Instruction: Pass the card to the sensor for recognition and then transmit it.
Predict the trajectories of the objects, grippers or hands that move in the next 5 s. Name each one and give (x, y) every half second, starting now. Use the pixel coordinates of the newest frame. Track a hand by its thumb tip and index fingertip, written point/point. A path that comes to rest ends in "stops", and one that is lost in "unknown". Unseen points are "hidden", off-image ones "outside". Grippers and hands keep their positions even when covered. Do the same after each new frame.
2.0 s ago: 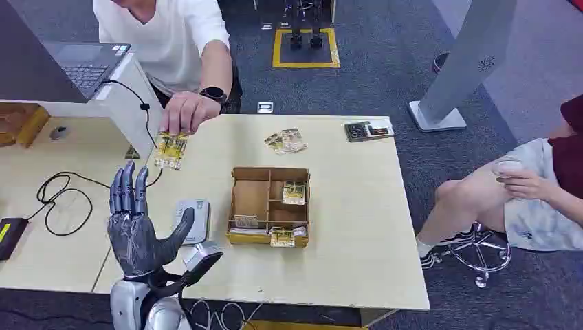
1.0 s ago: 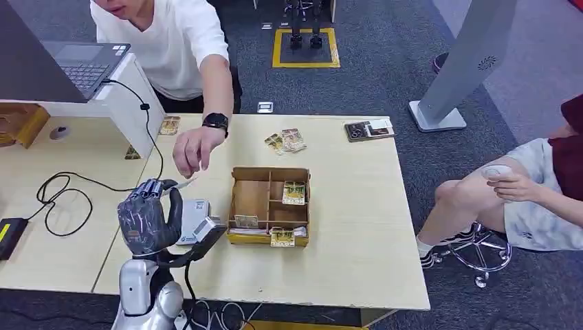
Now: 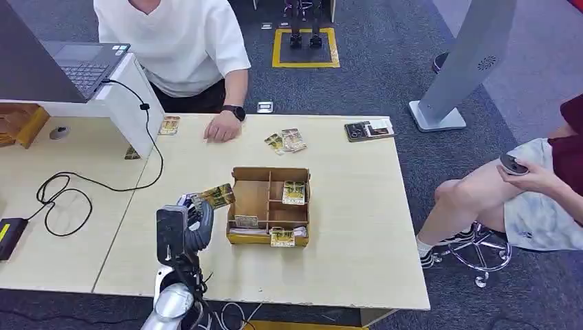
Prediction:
yellow printed card: (214, 198) (222, 208) (219, 211) (207, 211) (192, 208) (183, 208) (175, 207) (178, 191) (183, 173) stops
wooden organizer box: (270, 207) (270, 207) (268, 201) (267, 197) (266, 194) (266, 193) (266, 193) (266, 193) (266, 193) (268, 199) (270, 205)
grey-gold printed card: (246, 222) (246, 222) (241, 212) (237, 203) (235, 197) (235, 196) (235, 196) (235, 196) (235, 196) (239, 206) (243, 218)
yellow and white card: (282, 237) (282, 237) (273, 232) (266, 227) (261, 223) (261, 222) (261, 222) (261, 222) (261, 222) (268, 229) (278, 237)
round white device: (513, 165) (490, 174) (482, 180) (476, 187) (470, 194) (468, 195) (469, 196) (471, 178) (474, 157) (468, 153) (459, 153)
robot hand: (206, 202)/(197, 196) (214, 210)/(204, 202) (213, 213)/(204, 204) (201, 212)/(193, 203) (184, 209)/(177, 200) (179, 210)/(170, 200) (172, 208)/(166, 198) (172, 193)/(168, 185) (174, 177)/(171, 169) stops
human hand on the left: (210, 134)/(204, 139) (210, 134)/(205, 139) (210, 134)/(205, 139) (210, 134)/(205, 139) (210, 135)/(205, 139) (210, 135)/(205, 139) (210, 135)/(205, 139) (226, 139)/(220, 145) (245, 143)/(238, 152) (228, 151)/(221, 160) (201, 160)/(195, 169)
human hand on the right: (516, 160)/(497, 168) (490, 167)/(477, 178) (480, 174)/(470, 186) (477, 182)/(465, 194) (476, 190)/(461, 202) (477, 192)/(460, 203) (478, 194)/(462, 202) (477, 178)/(465, 186) (476, 157)/(467, 166) (469, 153)/(460, 160) (461, 153)/(451, 158)

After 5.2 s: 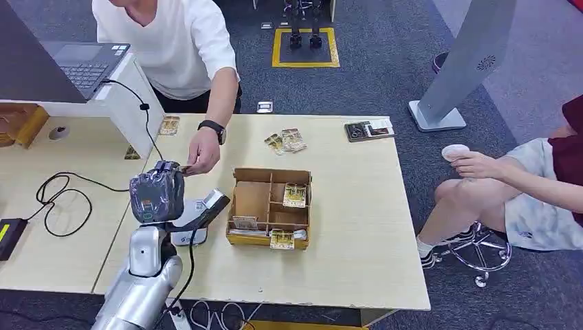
yellow printed card: (179, 170) (179, 131) (175, 124) (169, 126) stops
round white device: (455, 153) (483, 149) (498, 154) (509, 161) (514, 159) (509, 159) (503, 159) (499, 155) (495, 155) (486, 159) (490, 156)
robot hand: (178, 175)/(174, 165) (195, 181)/(178, 142) (205, 192)/(184, 148) (214, 205)/(190, 161) (232, 230)/(228, 189) (241, 245)/(249, 208) (242, 245)/(251, 208) (240, 243)/(252, 207) (237, 241)/(251, 202) (236, 239)/(251, 200) (237, 235)/(249, 207)
human hand on the left: (190, 164)/(185, 172) (184, 127)/(183, 134) (176, 117)/(176, 127) (168, 114)/(168, 128) stops
human hand on the right: (458, 153)/(447, 157) (482, 152)/(472, 159) (494, 155)/(487, 164) (503, 160)/(498, 170) (507, 157)/(501, 167) (503, 156)/(497, 167) (497, 156)/(493, 166) (493, 152)/(488, 160) (489, 153)/(483, 160) (483, 156)/(473, 160) (487, 154)/(478, 160)

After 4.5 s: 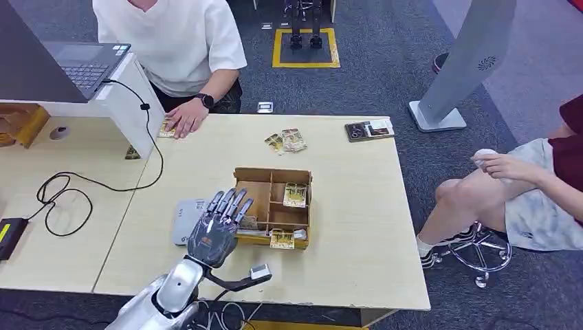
grey-gold printed card: (245, 222) (246, 223) (247, 223) (247, 222) (247, 221) (247, 221) (247, 221) (246, 224) (244, 225) (241, 213) (238, 194)
round white device: (486, 159) (490, 156) (493, 153) (495, 153) (493, 153) (490, 154) (486, 156) (487, 158) (492, 154) (491, 146) (483, 140)
robot hand: (236, 239)/(251, 200) (237, 235)/(249, 207) (239, 230)/(246, 215) (241, 235)/(248, 205) (241, 240)/(250, 197) (240, 241)/(249, 198) (237, 242)/(247, 198) (238, 235)/(244, 211) (237, 230)/(241, 219) (233, 217)/(236, 207) (228, 199)/(228, 189)
human hand on the left: (167, 115)/(167, 129) (167, 115)/(167, 129) (167, 115)/(167, 129) (167, 115)/(167, 129) (167, 115)/(167, 129) (167, 115)/(167, 129) (167, 115)/(167, 129) (167, 115)/(167, 129) (167, 115)/(167, 129) (180, 114)/(181, 128) (203, 112)/(205, 127)
human hand on the right: (483, 156)/(473, 160) (487, 154)/(478, 160) (491, 152)/(484, 161) (492, 152)/(486, 161) (490, 152)/(485, 161) (487, 153)/(481, 162) (483, 156)/(476, 162) (484, 157)/(478, 164) (489, 154)/(483, 162) (488, 147)/(480, 155) (480, 141)/(471, 146)

